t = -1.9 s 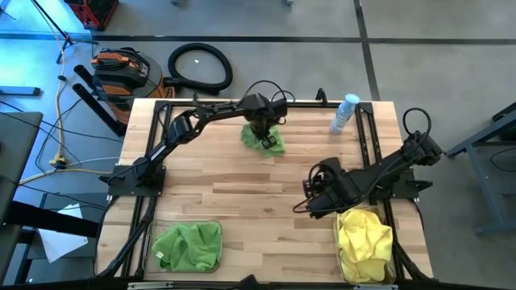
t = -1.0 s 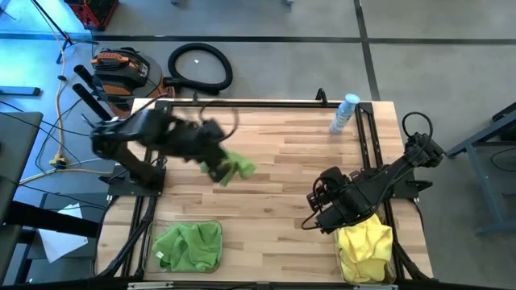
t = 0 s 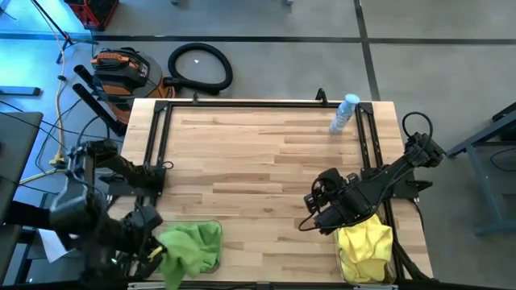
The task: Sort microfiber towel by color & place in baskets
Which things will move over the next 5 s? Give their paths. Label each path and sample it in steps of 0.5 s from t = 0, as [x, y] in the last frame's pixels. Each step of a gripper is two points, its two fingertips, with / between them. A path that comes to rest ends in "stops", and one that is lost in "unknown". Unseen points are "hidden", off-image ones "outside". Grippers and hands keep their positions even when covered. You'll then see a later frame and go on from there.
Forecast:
robot's left gripper: [166, 248]/[166, 248] [172, 237]/[172, 237] [182, 241]/[182, 241] [185, 244]/[186, 244] [180, 242]/[185, 245] [177, 235]/[182, 238] [187, 247]/[191, 250] [177, 251]/[183, 253] [179, 251]/[185, 253] [178, 251]/[184, 253] [172, 235]/[177, 239]

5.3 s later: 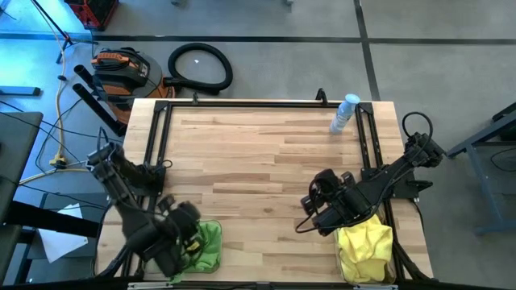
robot's left gripper: [193, 216]/[197, 221] [220, 186]/[220, 186] [218, 176]/[218, 176] [209, 173]/[209, 173] [205, 171]/[205, 171] stops
robot's right gripper: [311, 188]/[320, 183] [306, 186]/[315, 182] [304, 178]/[313, 175] [303, 171]/[313, 169] [304, 170]/[313, 168] [304, 170]/[314, 168] [305, 169]/[314, 167] [310, 170]/[319, 168] [307, 162]/[307, 162] [299, 170]/[299, 170] [312, 170]/[312, 170]

